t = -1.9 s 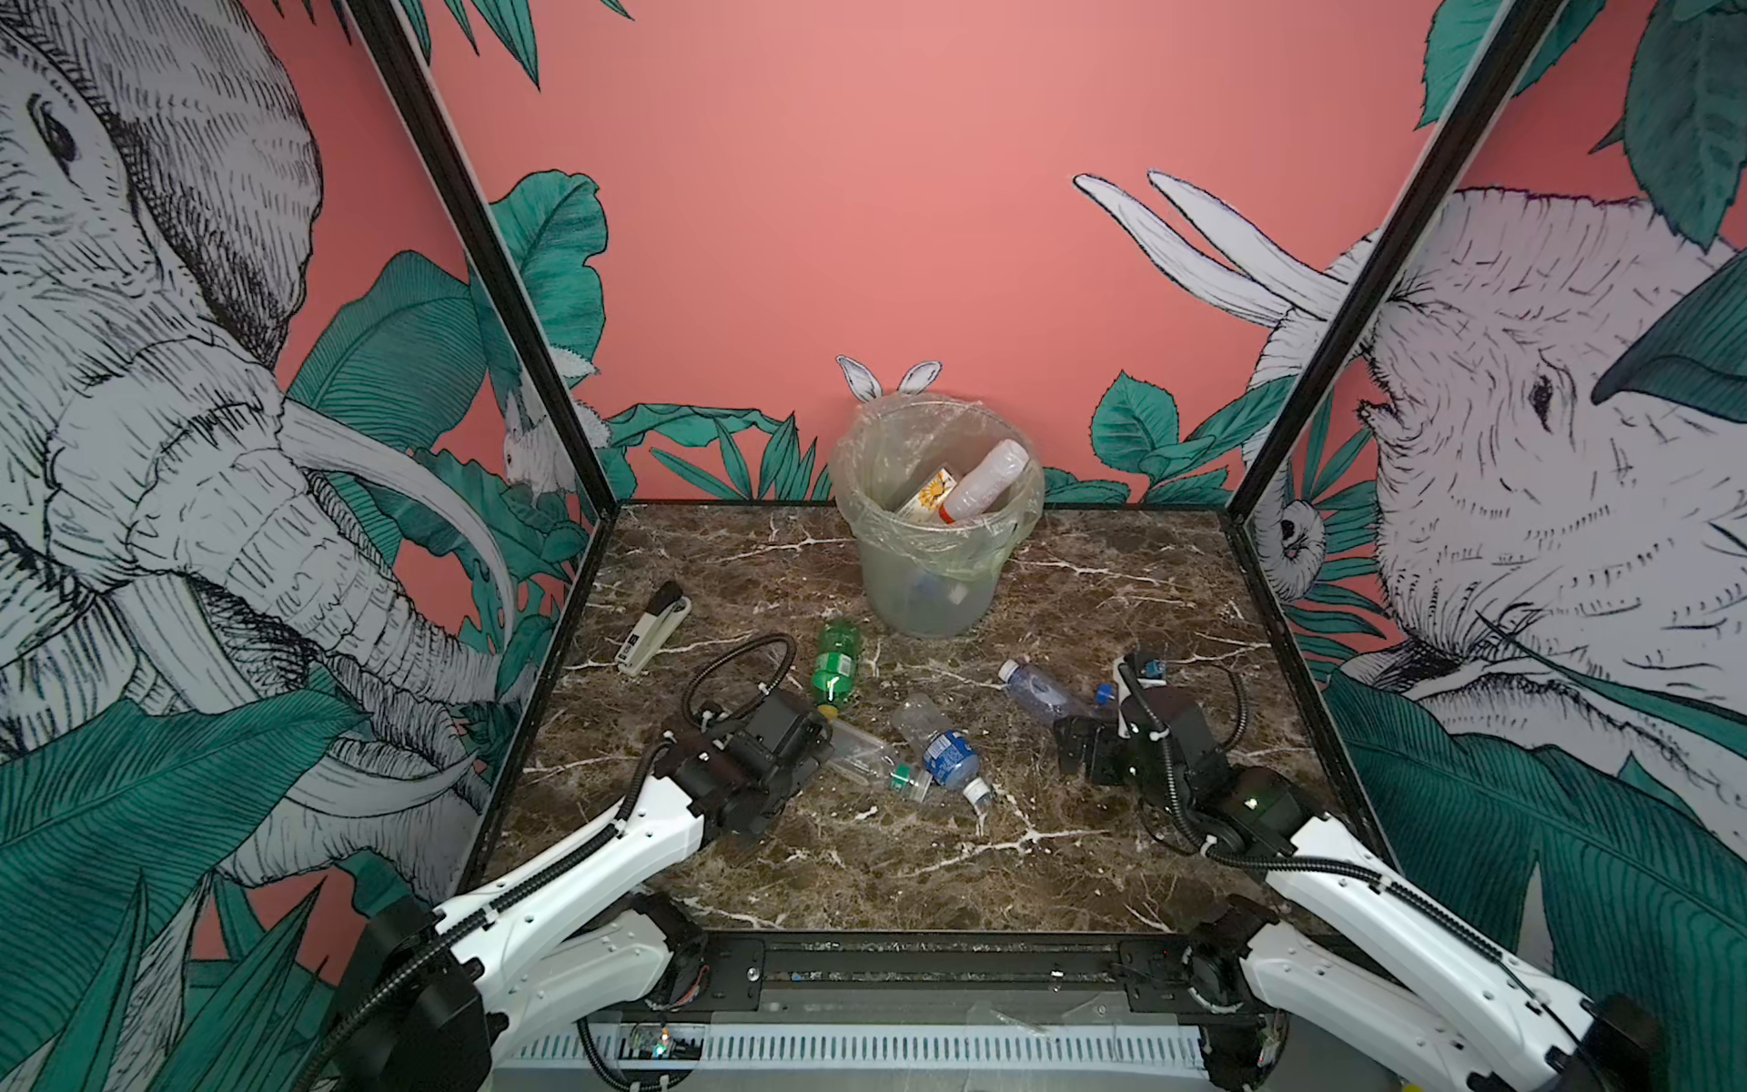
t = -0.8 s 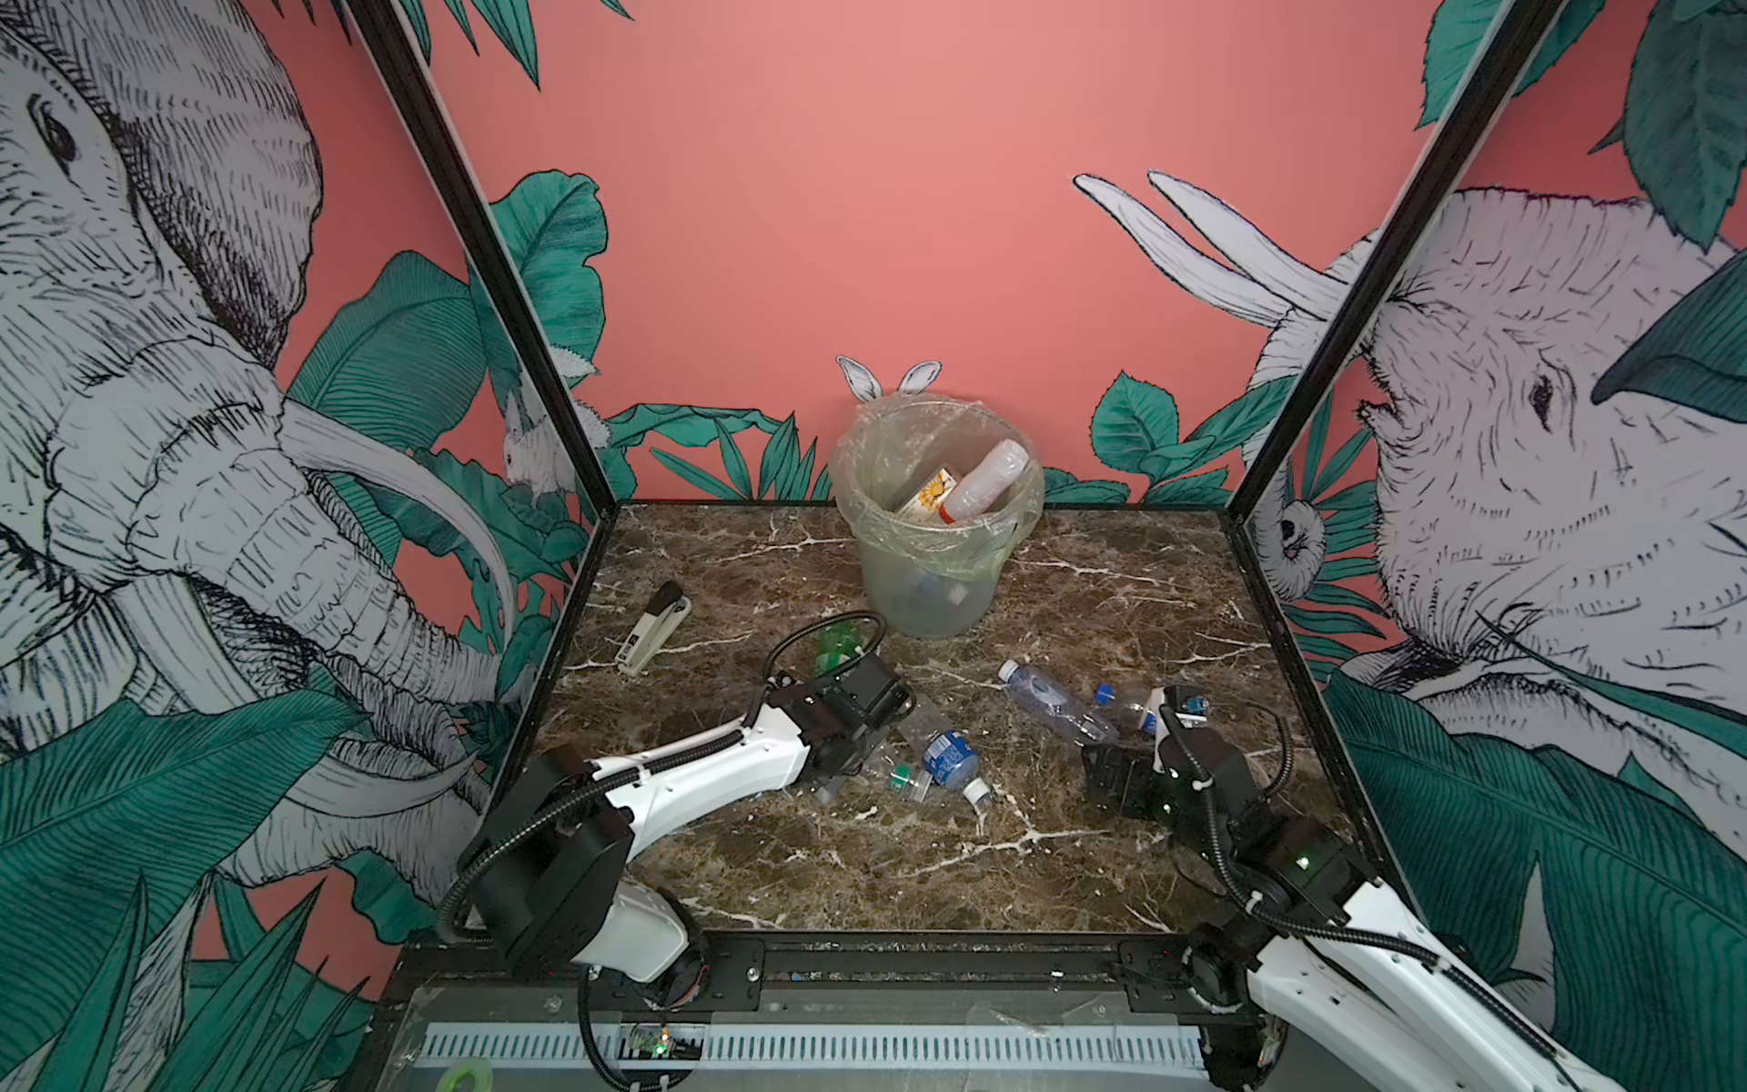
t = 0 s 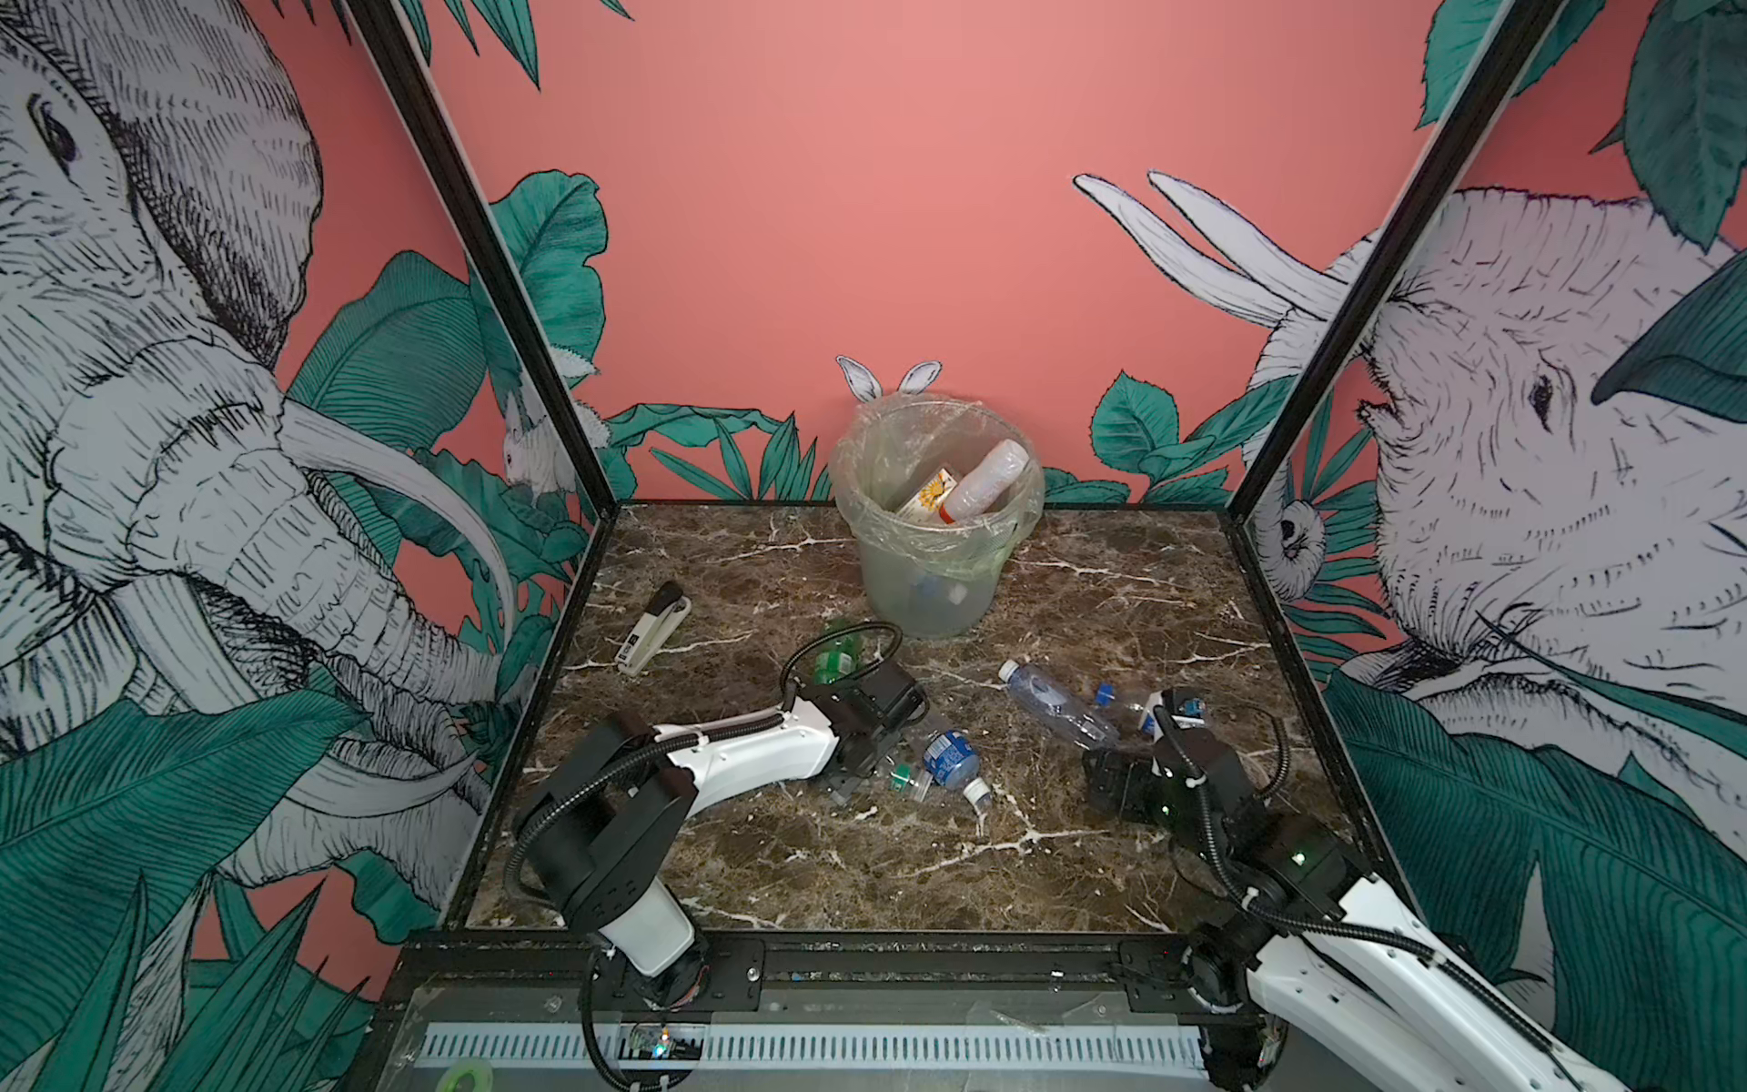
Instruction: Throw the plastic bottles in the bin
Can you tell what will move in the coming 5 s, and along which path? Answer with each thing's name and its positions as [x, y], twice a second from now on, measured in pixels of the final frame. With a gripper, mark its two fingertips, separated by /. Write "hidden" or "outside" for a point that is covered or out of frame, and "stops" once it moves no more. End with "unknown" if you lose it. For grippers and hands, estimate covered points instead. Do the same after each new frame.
clear bottle with green band: [873, 762] [871, 779] [865, 794] [873, 793] [884, 787] [884, 770] [874, 728] [871, 704] [916, 574] [942, 609] [881, 614]
green bottle with yellow cap: [835, 663] [835, 663] [835, 663] [835, 663] [835, 663] [835, 663] hidden hidden [835, 663] [835, 663] [737, 757]
left gripper: [904, 732]/[846, 792] [893, 751]/[844, 794] [884, 764]/[837, 798] [892, 767]/[849, 794] [910, 764]/[881, 795] [915, 749]/[892, 788] [909, 707]/[878, 755] [904, 682]/[865, 729] [941, 533]/[907, 582] [931, 425]/[905, 465] [866, 481]/[856, 519]
right gripper: [1084, 753]/[1089, 805] [1084, 751]/[1089, 803] [1078, 745]/[1083, 797] [1059, 717]/[1061, 764] [1047, 699]/[1044, 744] [1036, 687]/[1031, 732] [1023, 676]/[1019, 724] [1019, 674]/[1016, 723] [1018, 674]/[1016, 723] [1025, 677]/[1020, 726] [1009, 680]/[1004, 730]

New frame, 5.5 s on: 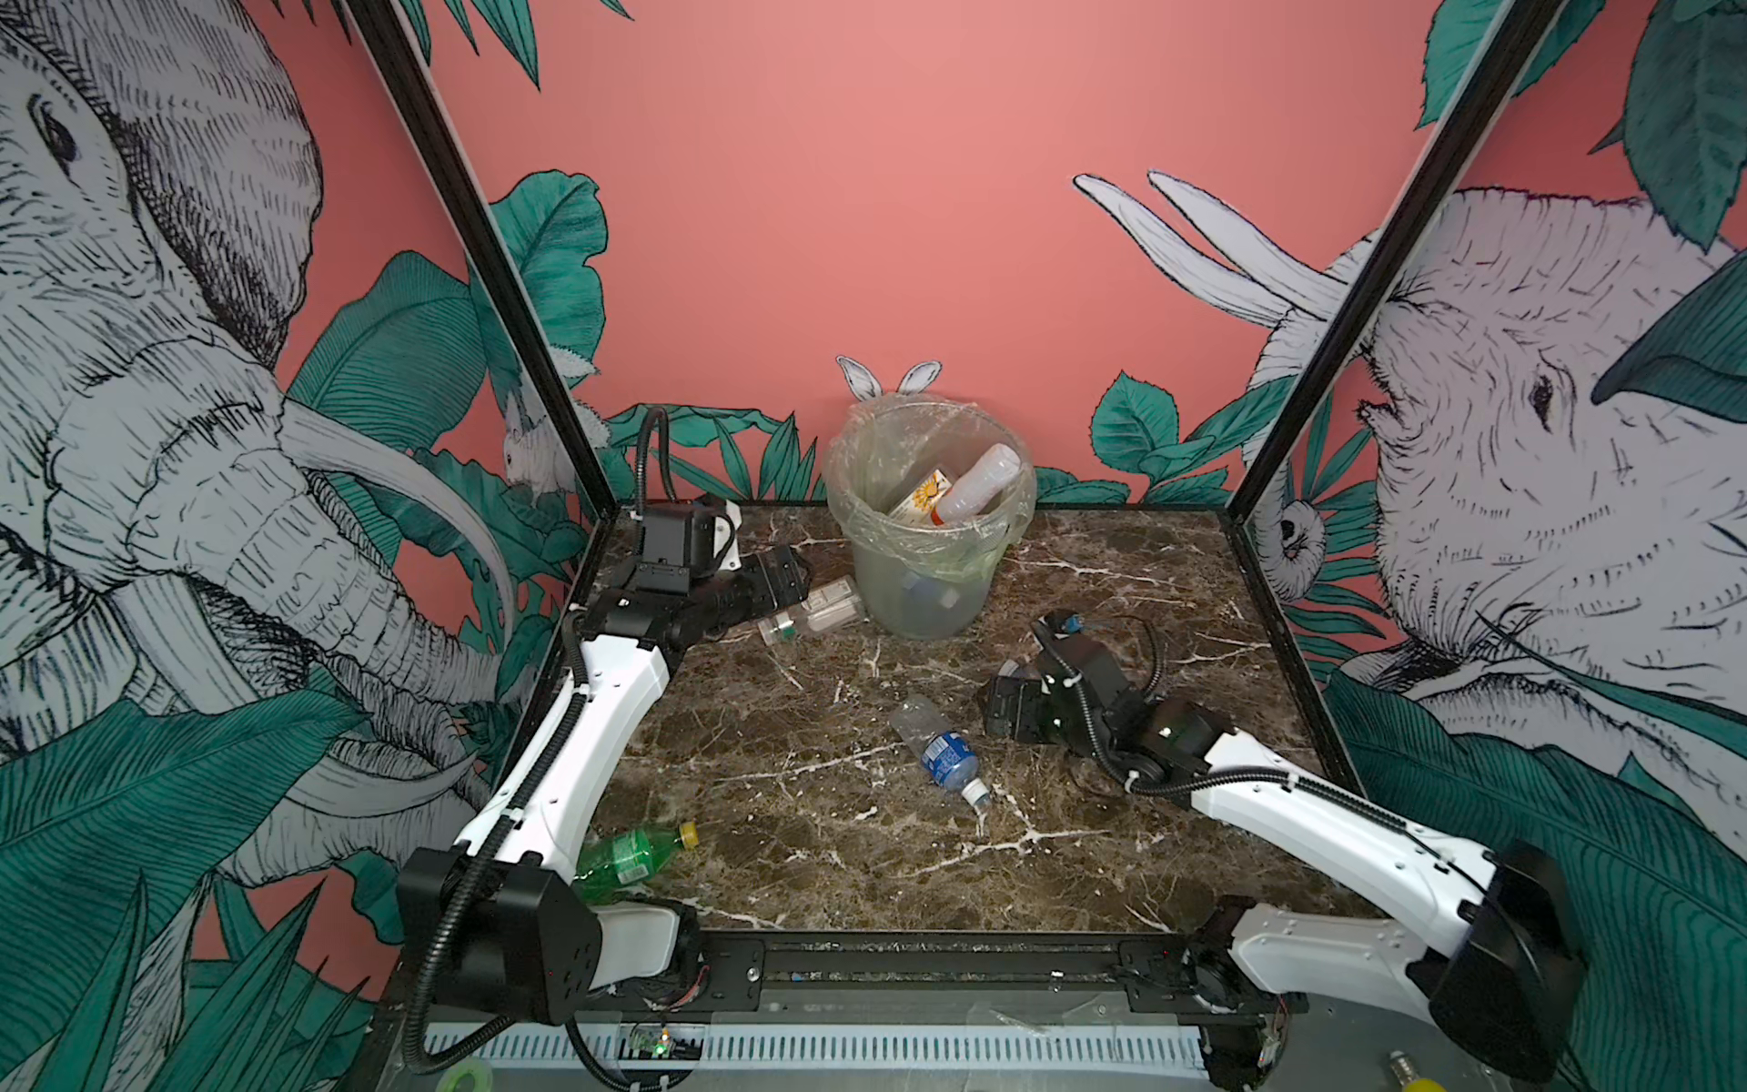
blue-label bottle with white cap: [944, 753] [942, 753] [943, 751] [946, 753] [965, 697] [991, 696] [977, 491] [948, 481] [940, 495] stops
left gripper: [800, 554]/[805, 592] [766, 611]/[779, 652] [756, 664]/[767, 704] [754, 693]/[765, 732] [753, 701]/[764, 739] [756, 704]/[767, 742] [754, 700]/[765, 740] [751, 690]/[767, 729] [736, 695]/[753, 732] [718, 737]/[710, 778] [700, 782]/[664, 840]
right gripper: [991, 682]/[985, 734] [940, 713]/[936, 768] [937, 711]/[922, 770] [952, 733]/[929, 770] [942, 691]/[957, 739] [961, 693]/[985, 749] [944, 482]/[954, 542] [932, 448]/[934, 504] [995, 553]/[996, 606] [1025, 614]/[1029, 666] [1024, 627]/[1029, 679]

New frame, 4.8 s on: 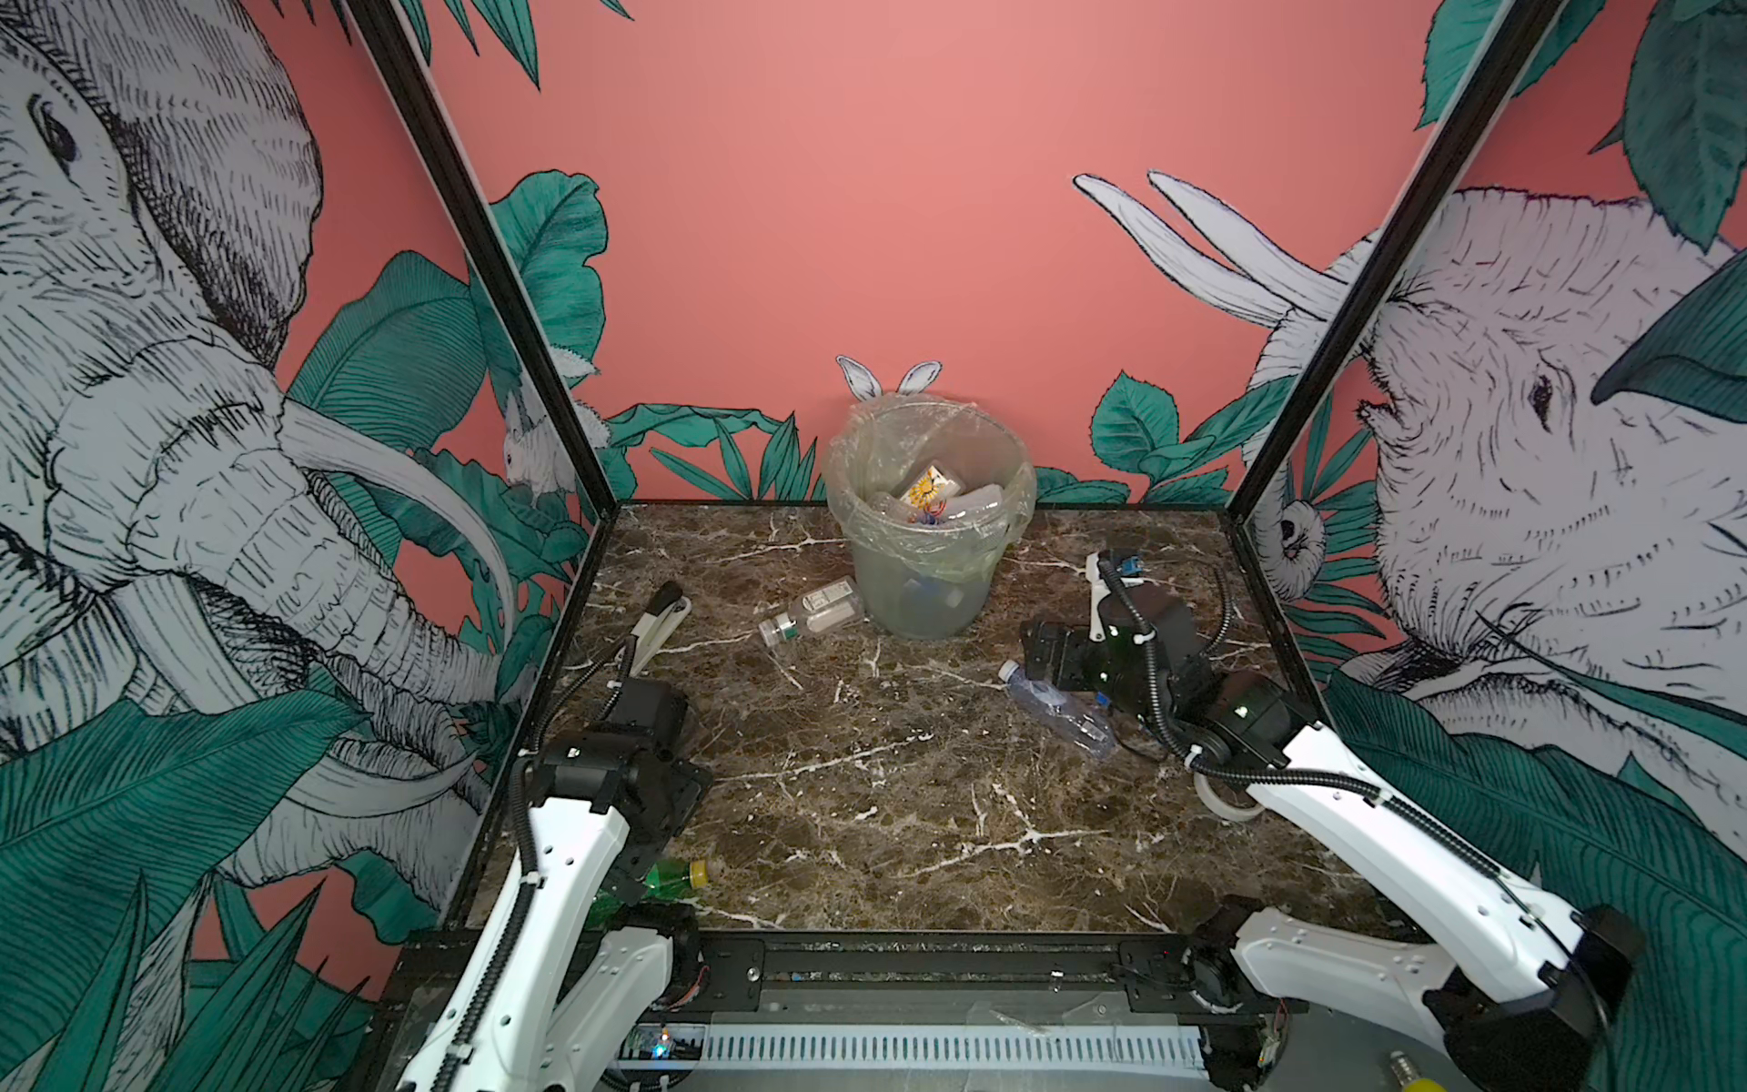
green bottle with yellow cap: [647, 879] [647, 879] [647, 879] [647, 879] [647, 879] [649, 878] [658, 874] [727, 822] [778, 775] [807, 738] [838, 704]
left gripper: [707, 775]/[674, 822] [691, 792]/[650, 868] [688, 802]/[645, 881] [686, 812]/[640, 893] [680, 826]/[644, 897] [676, 839]/[652, 897] [682, 844]/[663, 890] [750, 798]/[726, 836] [808, 767]/[780, 799] [839, 741]/[813, 777] [863, 710]/[849, 756]
right gripper: [1024, 625]/[1029, 677] [1024, 631]/[1029, 682] [1020, 628]/[1025, 680] [1016, 626]/[1022, 678] [1010, 631]/[1017, 682] [1005, 635]/[1013, 687] [1007, 628]/[1016, 680] [1024, 637]/[1033, 689] [1042, 664]/[1051, 716] [1051, 691]/[1058, 742] [1051, 710]/[1056, 759]

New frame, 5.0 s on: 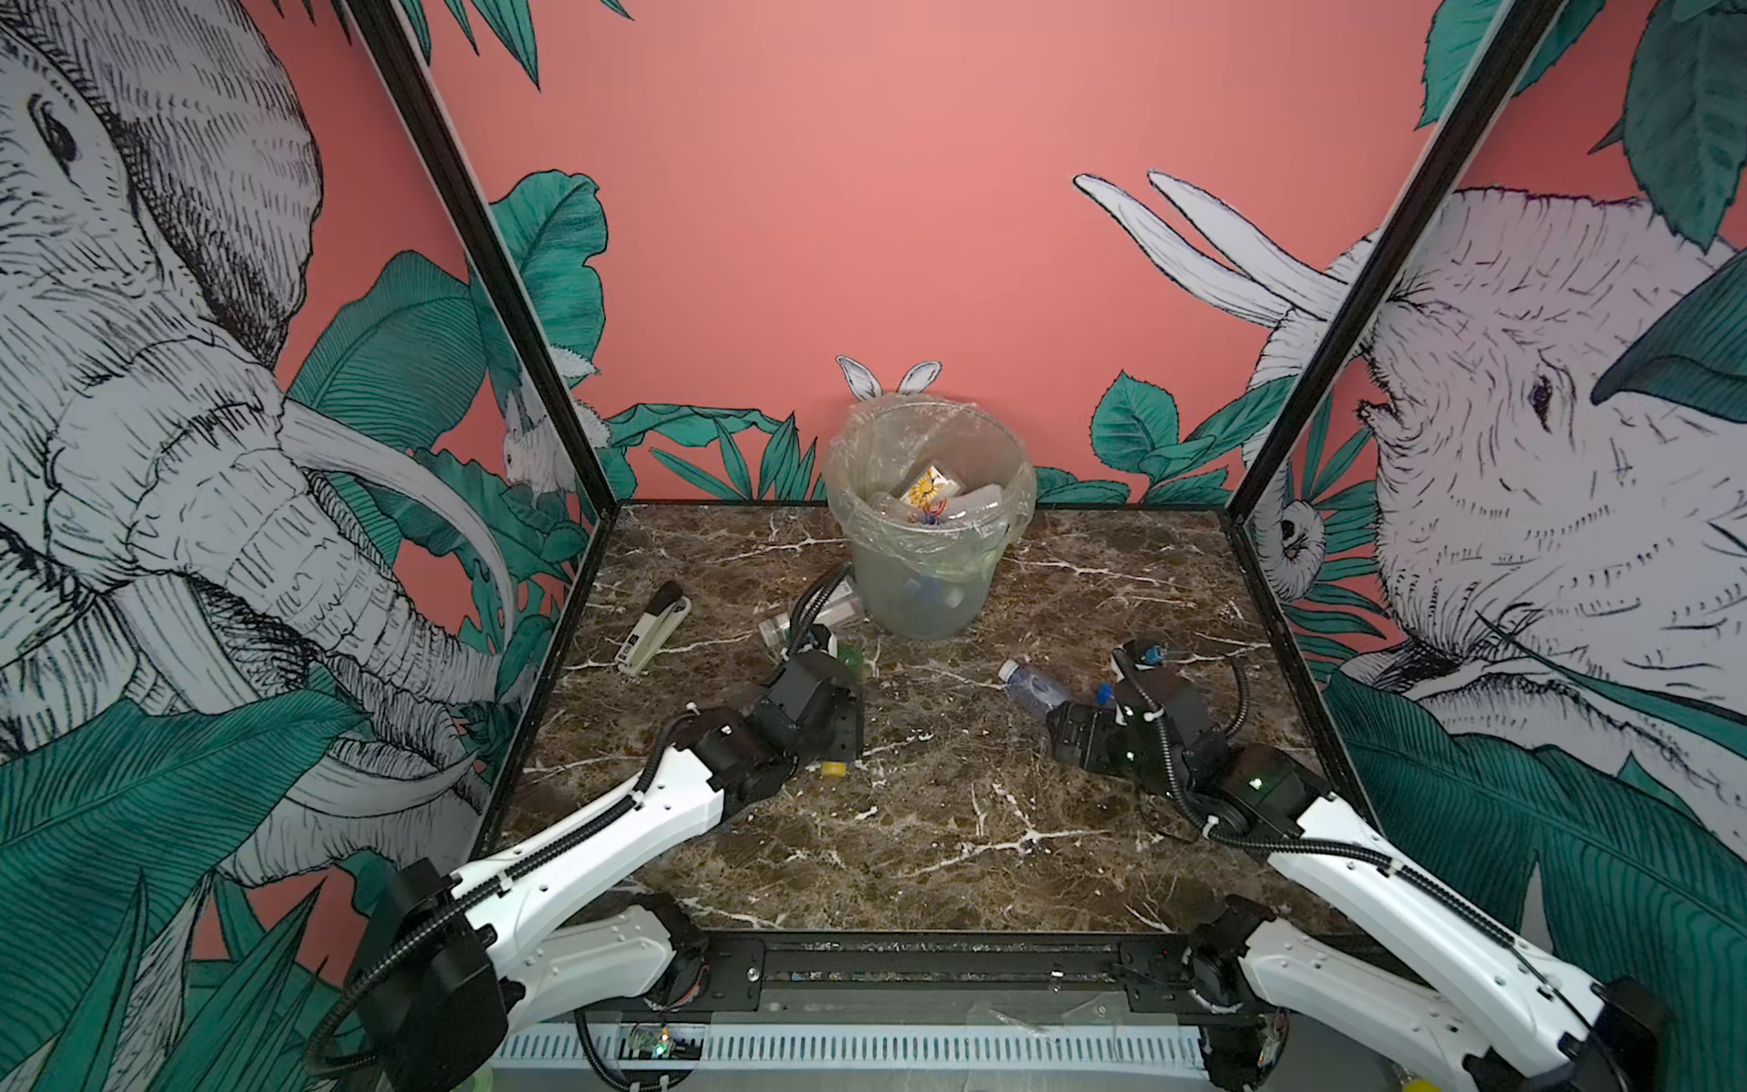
clear bottle with green band: [813, 612] [813, 612] [813, 612] [813, 612] [813, 612] [801, 618] [781, 628] stops
green bottle with yellow cap: [838, 704] [827, 685] [835, 680] [857, 603] [909, 512] [907, 491] [857, 508] stops
blue-label bottle with white cap: [939, 497] [939, 497] [939, 497] [939, 497] [936, 503] [923, 516] [906, 530] stops
left gripper: [863, 710]/[849, 756] [843, 688]/[824, 740] [854, 677]/[830, 723] [876, 600]/[847, 649] [903, 477]/[905, 518] [891, 405]/[925, 436] [852, 374]/[906, 399] [775, 464]/[824, 485] [771, 562]/[801, 592] [766, 620]/[792, 651] [759, 633]/[782, 670]

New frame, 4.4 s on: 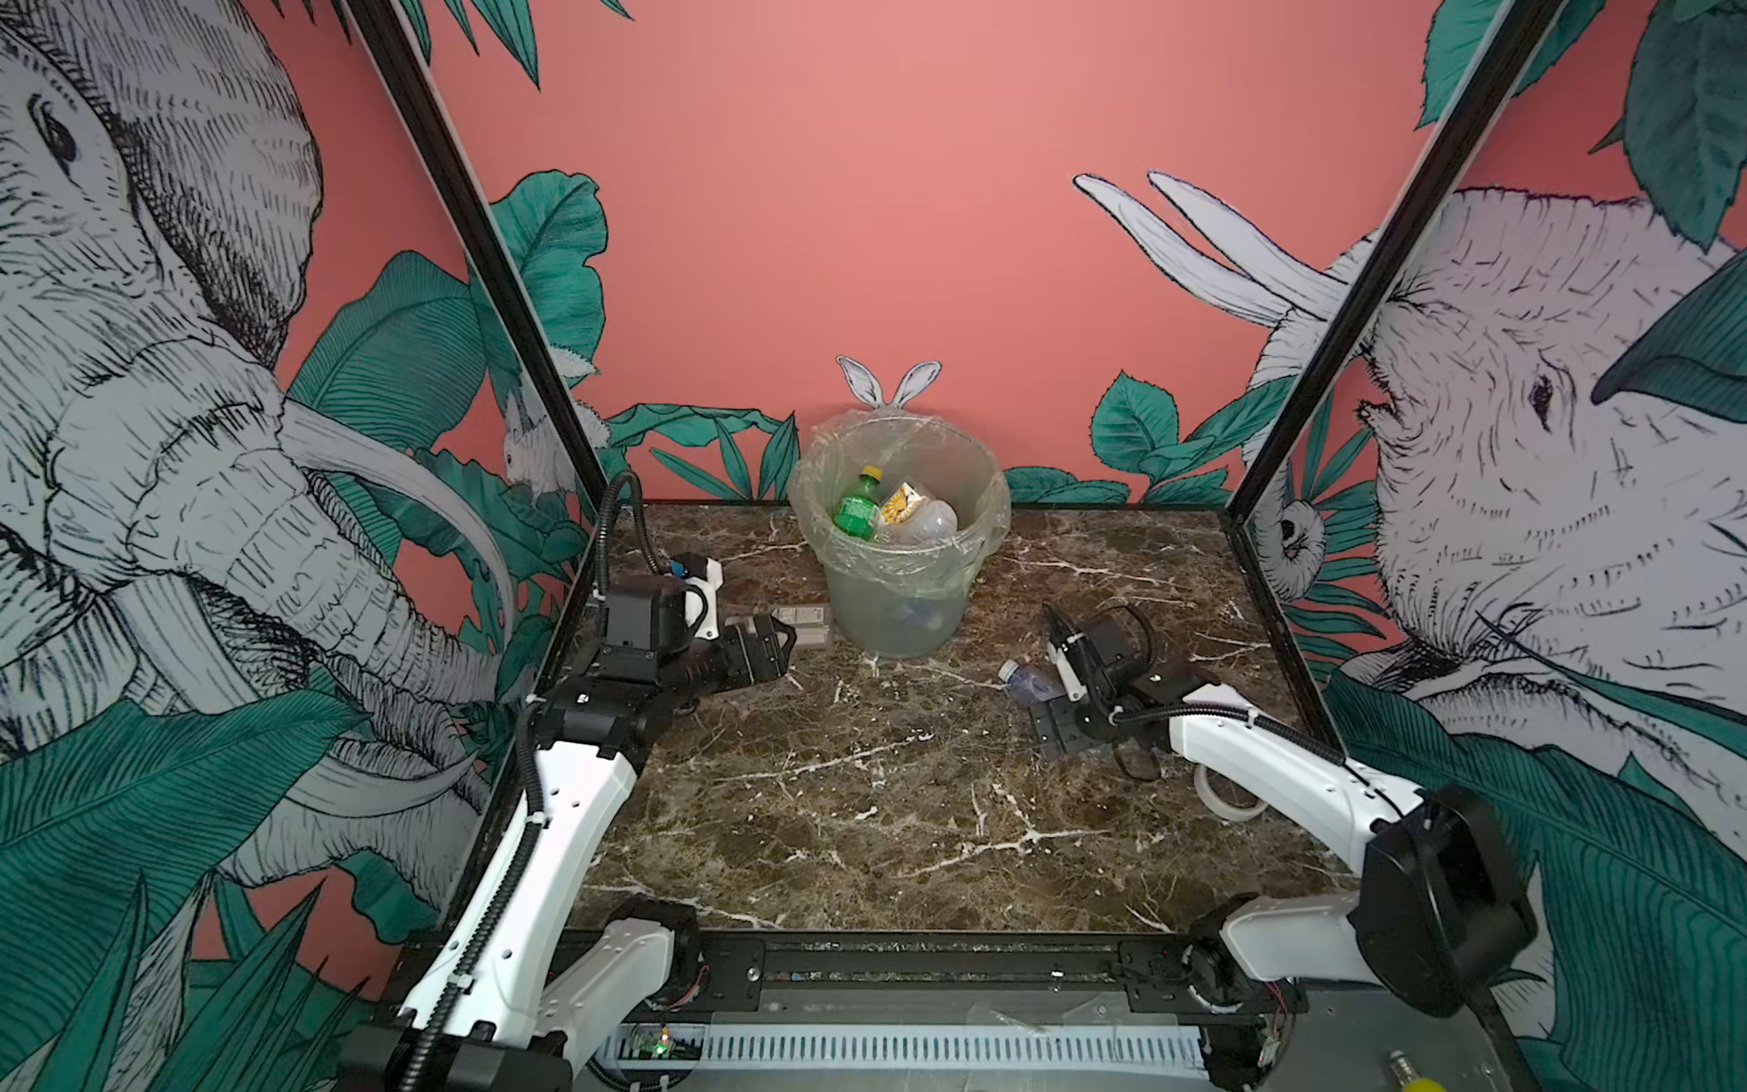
unlabelled clear bottle with white cap: [1054, 707] [1050, 705] [1048, 704] [1047, 704] [1044, 705] [1044, 707] [1045, 705] [1040, 689] [1027, 652] [1024, 639] [1033, 669]
left gripper: [767, 617]/[794, 647] [760, 631]/[784, 666] [755, 640]/[777, 681] [755, 652]/[774, 700] [756, 673]/[771, 721] [756, 680]/[770, 726] stops
right gripper: [1035, 707]/[1051, 756] [1033, 704]/[1049, 755] [1030, 703]/[1046, 755] [1027, 704]/[1043, 755] [1031, 700]/[1042, 749] [1033, 693]/[1039, 744] [1030, 696]/[1035, 746] [1021, 695]/[1030, 743] [1005, 678]/[1024, 727] [996, 675]/[1026, 729] [1003, 704]/[1040, 763]

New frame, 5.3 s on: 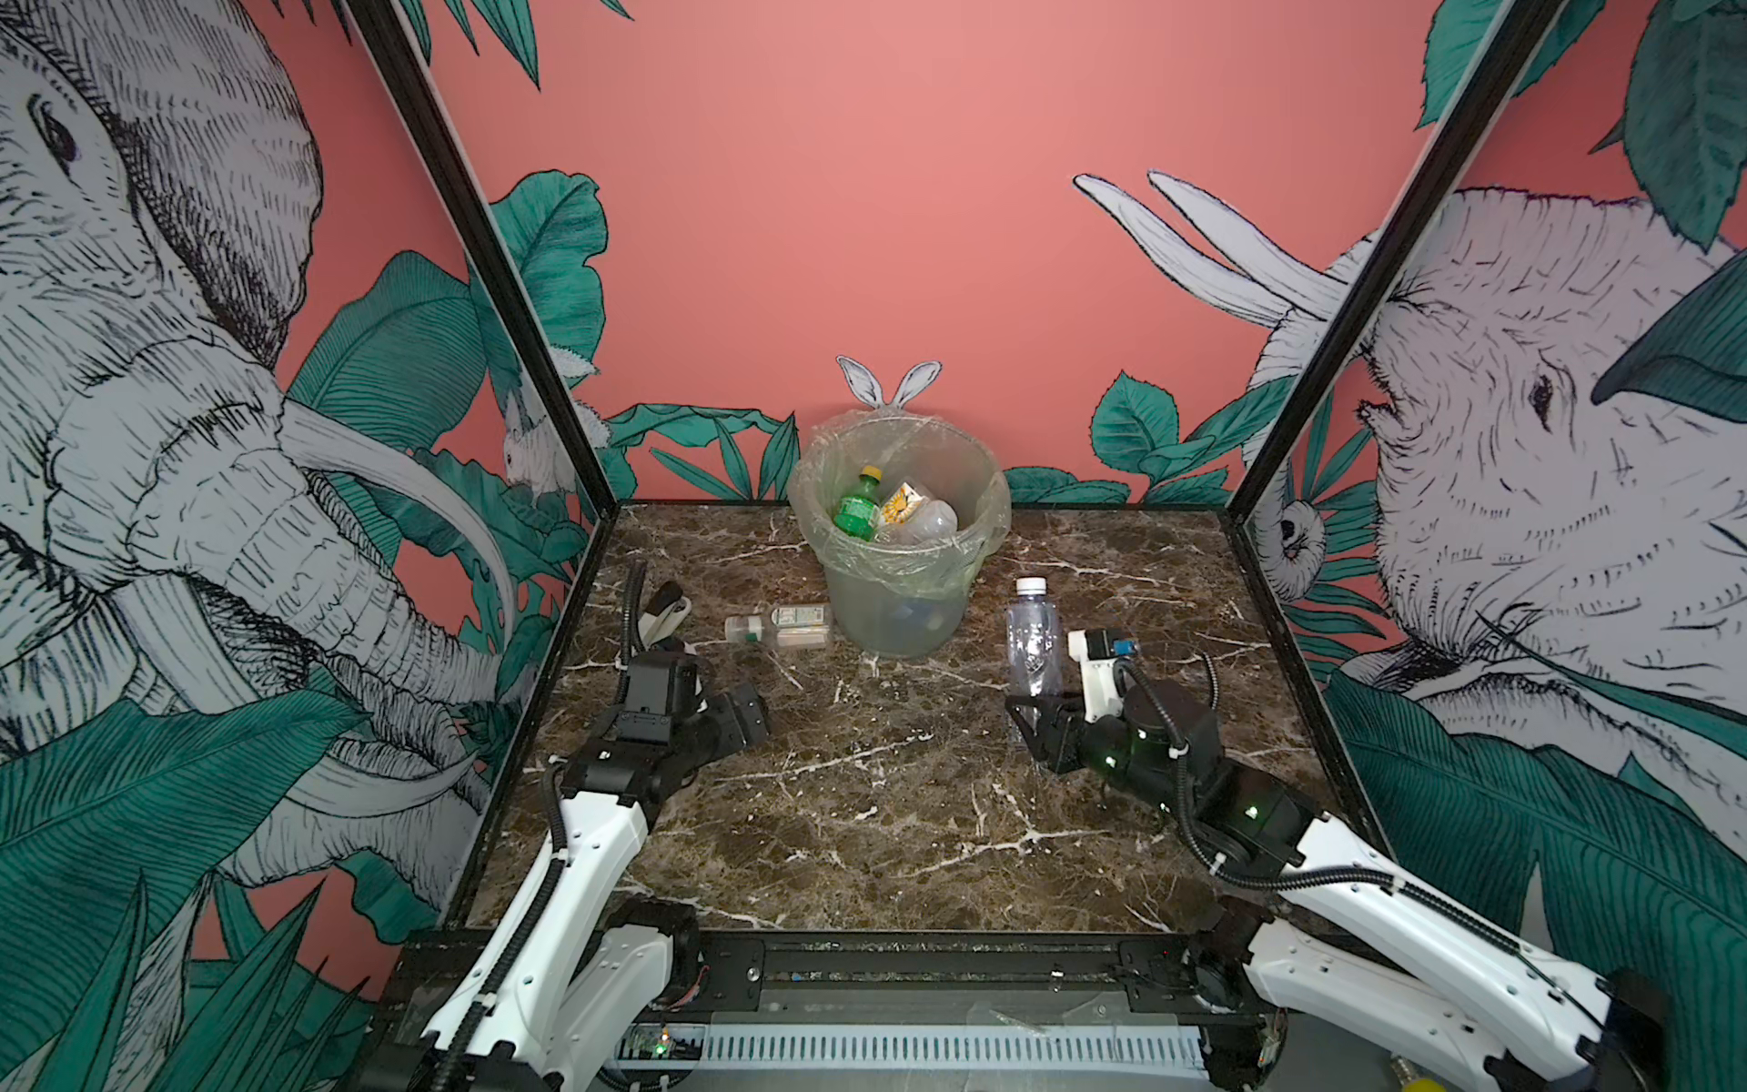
unlabelled clear bottle with white cap: [1037, 663] [942, 450] [914, 483] stops
left gripper: [753, 688]/[764, 732] [753, 688]/[767, 732] [751, 682]/[764, 723] [746, 678]/[760, 719] [738, 664]/[757, 703] [757, 656]/[722, 730] [765, 637]/[714, 729] [775, 614]/[733, 705] [783, 584]/[747, 666] [809, 587]/[784, 663] [808, 600]/[789, 661]
right gripper: [1007, 699]/[1043, 759] [914, 491]/[931, 549] [942, 491]/[947, 551] [1010, 605]/[1018, 661] [1042, 673]/[1050, 728] [1059, 713]/[1067, 768] [1075, 726]/[1082, 780] [1084, 731]/[1089, 786] [1084, 729]/[1087, 784] [1099, 731]/[1094, 786] [1108, 739]/[1102, 786]

